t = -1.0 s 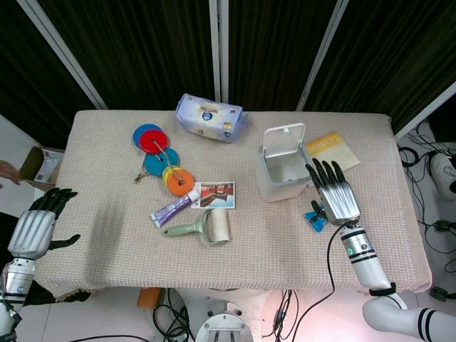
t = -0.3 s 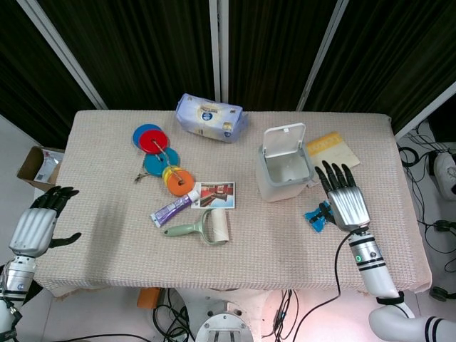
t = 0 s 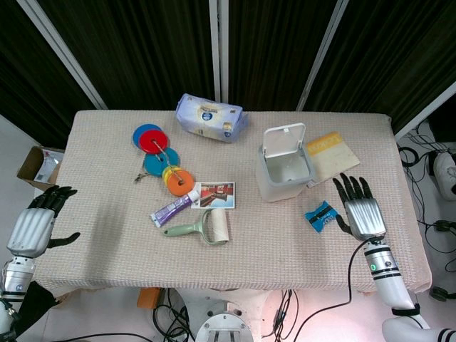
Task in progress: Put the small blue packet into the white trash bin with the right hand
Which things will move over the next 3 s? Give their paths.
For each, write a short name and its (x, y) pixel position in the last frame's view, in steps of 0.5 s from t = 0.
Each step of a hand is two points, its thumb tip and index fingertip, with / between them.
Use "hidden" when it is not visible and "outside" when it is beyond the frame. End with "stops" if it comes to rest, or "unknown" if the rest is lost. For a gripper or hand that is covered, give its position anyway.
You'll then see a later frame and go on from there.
small blue packet: (321, 216) (321, 216) (321, 217) (325, 219) (331, 195) (304, 170) (283, 171)
right robot hand: (338, 216)/(334, 179) (336, 225)/(328, 190) (326, 226)/(320, 202) (329, 224)/(325, 207) (337, 200)/(334, 185) (312, 175)/(306, 157) (313, 181)/(308, 141)

